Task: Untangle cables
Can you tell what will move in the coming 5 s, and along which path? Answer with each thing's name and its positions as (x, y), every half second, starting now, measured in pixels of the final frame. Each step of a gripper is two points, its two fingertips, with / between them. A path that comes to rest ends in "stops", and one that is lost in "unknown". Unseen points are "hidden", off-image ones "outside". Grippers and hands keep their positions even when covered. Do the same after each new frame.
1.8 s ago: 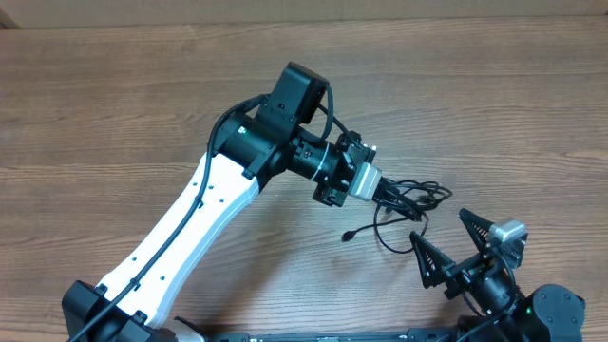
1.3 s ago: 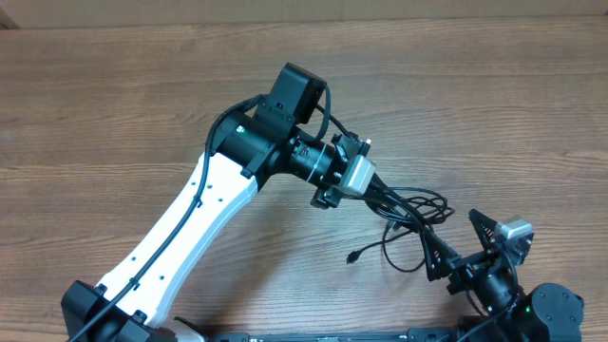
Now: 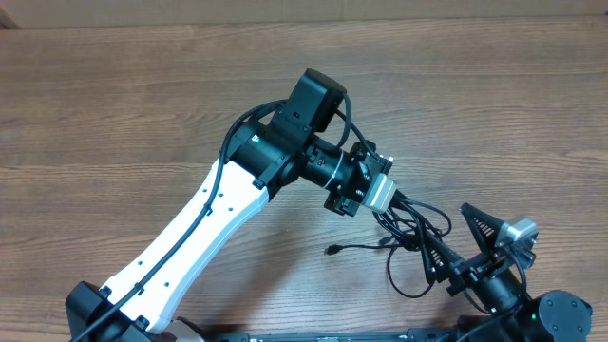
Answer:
black cable bundle: (409, 235) (405, 225) (403, 221) (404, 226) (404, 240) (403, 245) (404, 246) (413, 251) (417, 228) (412, 187) (397, 170)
robot's left gripper: (408, 207)/(408, 207) (404, 199)/(404, 199) (401, 196)/(401, 196) (406, 210)/(406, 210) (405, 215)/(405, 216) (408, 229)/(408, 229) (404, 240)/(404, 240) (406, 253)/(406, 253) (424, 217)/(424, 217) (410, 146)/(410, 147) (398, 125)/(398, 125)
robot's right gripper: (419, 227)/(461, 205) (421, 225)/(463, 205) (421, 225)/(463, 205) (420, 226)/(462, 205) (420, 226)/(460, 206) (420, 226)/(460, 205) (426, 221)/(466, 205) (485, 211)/(522, 237) (492, 208)/(526, 236) (447, 210)/(490, 212) (445, 206)/(473, 198)

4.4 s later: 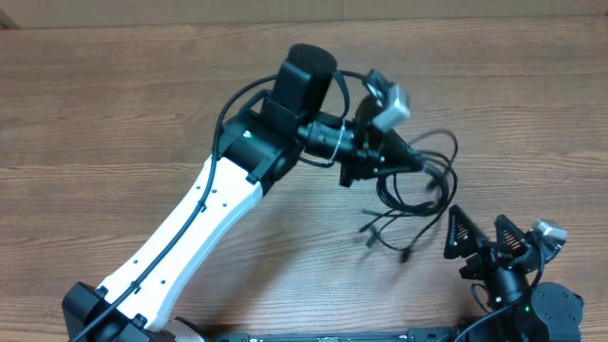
black cable bundle: (416, 192) (401, 174) (407, 178) (427, 196) (438, 210) (444, 212) (448, 208) (458, 201) (475, 192) stops
robot's left gripper: (420, 163)/(420, 163) (396, 124)/(396, 124) (426, 154)/(426, 154) (448, 175)/(448, 175) (436, 163)/(459, 177) (401, 168)/(414, 212) (412, 168)/(422, 219) (429, 193)/(462, 217) (432, 183)/(469, 187) (440, 177)/(465, 176) (456, 182)/(462, 182)
robot's right gripper: (454, 208)/(497, 216) (446, 205)/(480, 201) (442, 209)/(464, 201) (447, 207)/(459, 203) (452, 206)/(452, 206) (467, 207)/(467, 207) (470, 205)/(470, 205) (477, 195)/(477, 195) (494, 189)/(494, 189) stops

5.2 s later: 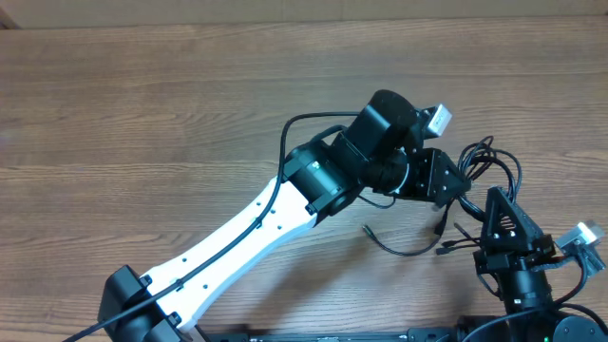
black cable bundle: (476, 193) (478, 190) (473, 183) (467, 185) (463, 193) (467, 205) (475, 211) (475, 210) (471, 210) stops
robot's left gripper: (457, 185)/(468, 185) (466, 184)/(466, 184) (467, 177)/(467, 177) (452, 191)/(452, 191) (425, 172)/(425, 172) (368, 100)/(376, 108) (390, 163)/(425, 158) (416, 204)/(460, 174) (443, 192)/(468, 170) (452, 187)/(462, 178) (455, 182)/(456, 182)
robot's right gripper: (495, 188)/(495, 188) (493, 189)/(493, 189) (499, 193)/(499, 193) (495, 193)/(495, 193) (500, 197)/(500, 197) (508, 199)/(508, 199) (514, 194)/(514, 194) (518, 189)/(518, 189) (508, 187)/(508, 187) (500, 188)/(500, 188) (495, 191)/(495, 191)

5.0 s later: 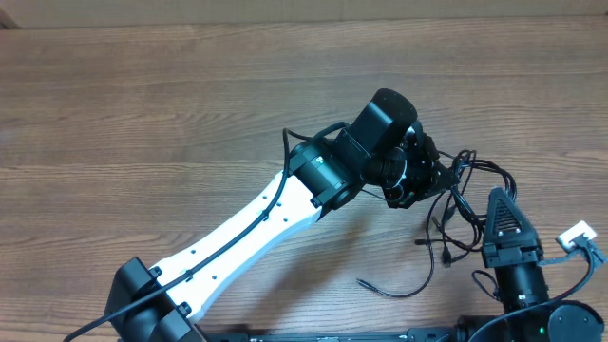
black cable bundle: (466, 208) (467, 208) (467, 208) (468, 208) (468, 208) (470, 208) (471, 208) (472, 207) (470, 203) (465, 191) (453, 190)
robot's left gripper: (455, 182)/(456, 182) (454, 184)/(458, 180) (451, 186)/(461, 177) (452, 186)/(460, 178) (453, 185)/(460, 178) (452, 186)/(462, 177) (454, 187)/(462, 180) (460, 185)/(460, 184) (466, 177)/(466, 176) (458, 156)/(458, 156) (408, 122)/(414, 113)
robot's right gripper: (495, 191)/(495, 191) (492, 193)/(492, 193) (493, 193)/(493, 193) (493, 193)/(493, 193) (490, 192)/(490, 192) (489, 192)/(489, 192) (488, 191)/(488, 191) (486, 192)/(486, 192) (479, 196)/(479, 196) (484, 204)/(484, 204) (490, 206)/(490, 206)

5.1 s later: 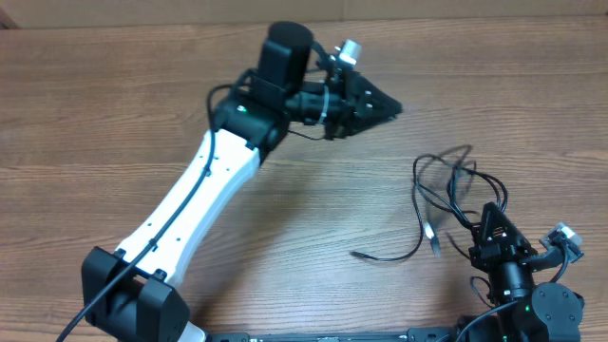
black cable bundle: (453, 196) (471, 204) (472, 195) (460, 193) (441, 182) (439, 195) (448, 197) (456, 198) (461, 199) (462, 198) (466, 198)
robot's left gripper: (396, 114)/(400, 110) (365, 143)/(387, 129) (411, 191)/(453, 165) (448, 170)/(448, 170) (390, 119)/(390, 119) (344, 110)/(363, 81) (373, 137)/(401, 116) (419, 179)/(450, 157) (449, 188)/(468, 169) (461, 188)/(472, 177) (470, 183)/(473, 180)
robot's right gripper: (490, 206)/(490, 206) (499, 195)/(499, 195) (503, 185)/(503, 185) (482, 191)/(482, 191) (480, 194)/(480, 194) (483, 193)/(483, 193) (492, 188)/(492, 188) (497, 186)/(497, 186) (499, 185)/(499, 185) (496, 186)/(496, 186) (492, 187)/(492, 187)

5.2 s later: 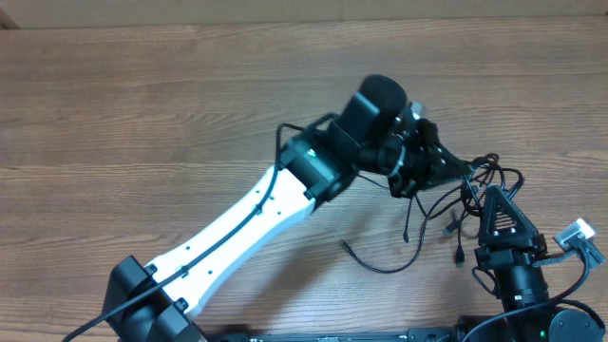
black cable bundle: (468, 199) (443, 185) (439, 190) (448, 207) (449, 217) (442, 218) (427, 208) (351, 94) (295, 141) (289, 161) (294, 163)
robot's left gripper: (467, 171)/(467, 171) (408, 126)/(408, 125) (321, 111)/(338, 89) (362, 134)/(383, 139) (436, 141)/(440, 198) (457, 171)/(452, 226) (445, 176)/(445, 176) (372, 27)/(372, 27) (341, 113)/(372, 137) (248, 108)/(302, 116) (171, 123)/(223, 109)
robot's right gripper: (493, 187)/(493, 187) (496, 188)/(496, 188) (512, 184)/(512, 184) (512, 184)/(512, 184) (494, 173)/(494, 173) (478, 160)/(478, 160) (471, 165)/(470, 169) (476, 162)/(474, 185) (474, 163)/(474, 186) (439, 162)/(452, 177) (372, 163)/(386, 179)

